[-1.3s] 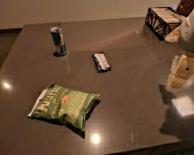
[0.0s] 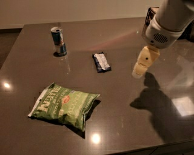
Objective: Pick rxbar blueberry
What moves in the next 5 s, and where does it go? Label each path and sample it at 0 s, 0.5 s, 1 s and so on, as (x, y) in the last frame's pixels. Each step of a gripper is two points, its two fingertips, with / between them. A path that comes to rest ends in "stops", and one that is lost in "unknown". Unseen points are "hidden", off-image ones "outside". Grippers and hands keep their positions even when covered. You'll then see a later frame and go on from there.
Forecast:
blue and white snack bar: (102, 62) (102, 62) (102, 62) (102, 62) (102, 62) (102, 62) (102, 61) (103, 60) (105, 58) (107, 52) (107, 46)
robot gripper: (136, 77)/(158, 42) (119, 72)/(148, 42) (106, 67)/(135, 46) (100, 68)/(128, 50) (95, 69)/(121, 55) (96, 68)/(117, 57) (98, 66)/(112, 59) (100, 65)/(108, 61) (103, 62)/(109, 59) (105, 55)/(110, 51) (105, 49)/(111, 45)

